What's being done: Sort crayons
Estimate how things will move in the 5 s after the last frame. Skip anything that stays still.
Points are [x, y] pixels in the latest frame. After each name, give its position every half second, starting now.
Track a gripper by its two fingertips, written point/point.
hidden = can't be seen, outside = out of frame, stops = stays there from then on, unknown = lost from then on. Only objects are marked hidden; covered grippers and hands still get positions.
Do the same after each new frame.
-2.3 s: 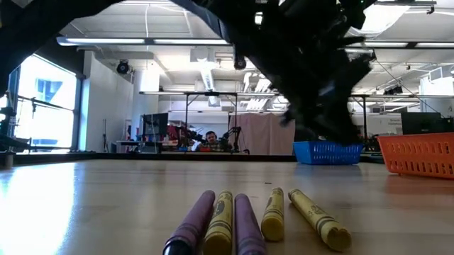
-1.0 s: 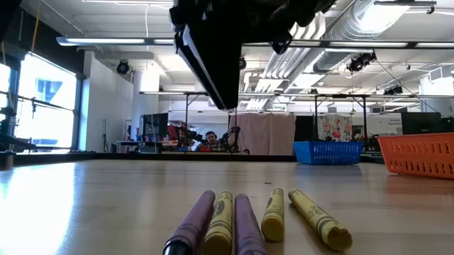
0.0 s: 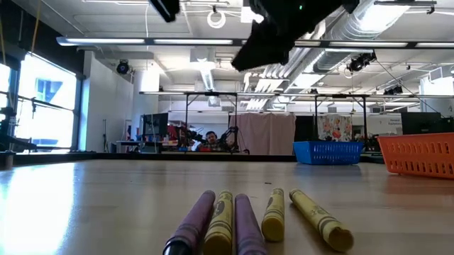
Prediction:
purple crayon: [193, 223] [193, 223] [193, 223] [193, 223] [193, 223] [172, 225] [150, 226] [130, 216] [111, 189] [92, 161] hidden
yellow crayon: [221, 224] [221, 224] [221, 224] [221, 224] [221, 224] [224, 224] [228, 224] stops
purple crayon: [248, 226] [248, 226] [248, 226] [248, 226] [248, 226] [252, 226] [256, 226] stops
yellow crayon: [274, 215] [274, 215] [274, 215] [274, 215] [274, 215] [278, 215] [283, 215] stops
robot's left gripper: [173, 21]/[177, 15] [163, 12]/[167, 7] [205, 33]/[217, 21] [182, 108]/[204, 101] [167, 133]/[201, 123] [182, 189]/[223, 190] [167, 192]/[203, 198] [147, 232]/[181, 247] [153, 240]/[155, 242] [162, 174]/[163, 175] [51, 79]/[52, 80]
robot's right gripper: [233, 62]/[236, 67] [292, 96]/[297, 100] [290, 92]/[297, 98] stops

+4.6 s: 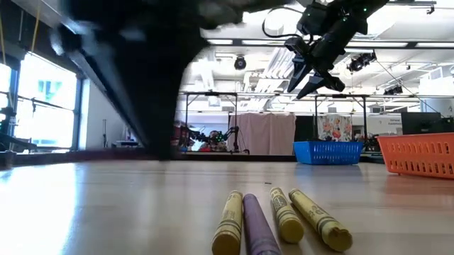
yellow crayon: [230, 224] [230, 224] [230, 224] [230, 224] [230, 224] [230, 224] [230, 224] [230, 224] [230, 224] [210, 224] [167, 222]
robot's left gripper: [158, 151]/[159, 151] [2, 76]/[3, 76] outside outside outside [103, 61]/[117, 43] [227, 131]/[261, 108] [216, 158]/[259, 137] [209, 202]/[252, 190] [184, 216]/[219, 214] [161, 222]/[186, 223]

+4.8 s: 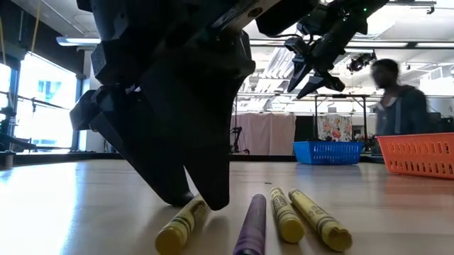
yellow crayon: [184, 223] [140, 221] [96, 218] [80, 218] [83, 220] [84, 220] [84, 220] [91, 219] [137, 137] [206, 1] hidden
robot's left gripper: [176, 216]/[206, 217] [112, 210]/[130, 211] [121, 168]/[133, 168] [97, 169]/[113, 165] [108, 171]/[129, 166] [102, 193]/[123, 193] [101, 213]/[122, 217] [110, 212]/[114, 213] [170, 208]/[170, 208] outside outside

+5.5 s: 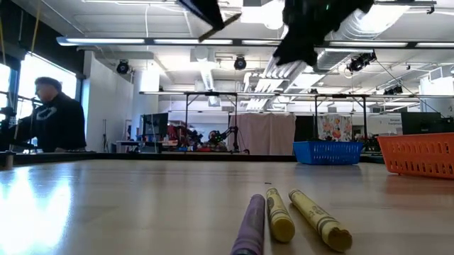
yellow crayon: [220, 27] [210, 19] [209, 14] [232, 16] [236, 20] [236, 21] [237, 19] [238, 15] [237, 15] [237, 16] [258, 26]
robot's left gripper: [221, 25]/[221, 25] [202, 20]/[202, 20] [213, 7]/[213, 7] [239, 8]/[239, 8] [238, 19]/[238, 19] [238, 21]/[238, 21] [239, 18]/[239, 18] [240, 11]/[240, 11] [240, 12]/[240, 12] [240, 14]/[240, 14] [237, 20]/[238, 16]
robot's right gripper: [276, 60]/[277, 68] [265, 36]/[266, 42] [267, 5]/[265, 19] [265, 1]/[263, 15] outside/[237, 8] outside/[236, 11] [244, 3]/[245, 17] outside/[244, 11] outside/[238, 10] [235, 2]/[235, 7] [236, 14]/[236, 14]

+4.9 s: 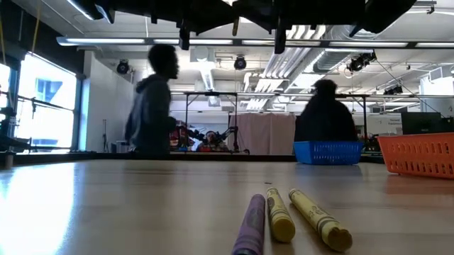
yellow crayon: [237, 17] [343, 61] [431, 106] hidden hidden hidden hidden hidden hidden hidden hidden
robot's left gripper: [238, 17]/[239, 15] [233, 30]/[238, 23] [228, 44]/[232, 39] [227, 47]/[232, 41] [230, 29]/[231, 19] outside outside outside outside outside outside
robot's right gripper: [235, 8]/[235, 9] [284, 45]/[284, 46] [423, 114]/[424, 114] [422, 126]/[424, 130] [346, 43]/[340, 56] [332, 143]/[334, 152] [405, 94]/[386, 108] outside/[421, 65] [433, 87]/[376, 92] [296, 133]/[290, 142] [309, 161]/[317, 168]

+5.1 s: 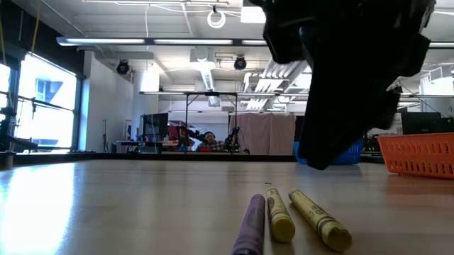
purple crayon: [252, 226] [252, 226] [252, 226] [252, 226] [252, 226] [252, 226] [252, 226] [233, 225] [138, 223] [91, 210] [44, 197]
yellow crayon: [279, 215] [279, 215] [279, 215] [279, 215] [279, 215] [279, 215] [279, 215] [273, 214] [243, 207] stops
yellow crayon with chipped end: [319, 220] [319, 220] [319, 220] [319, 220] [319, 220] [319, 219] [320, 219] [319, 218] [319, 216] [356, 178] [393, 140]
robot's right gripper: [310, 156]/[315, 164] [400, 149]/[362, 146] [341, 152]/[314, 145] [336, 186]/[308, 176] [334, 169]/[306, 161] [321, 165]/[293, 156] [339, 208]/[306, 199] [351, 212]/[321, 212] [337, 212]/[333, 212] [393, 113]/[392, 113] [365, 82]/[365, 82]

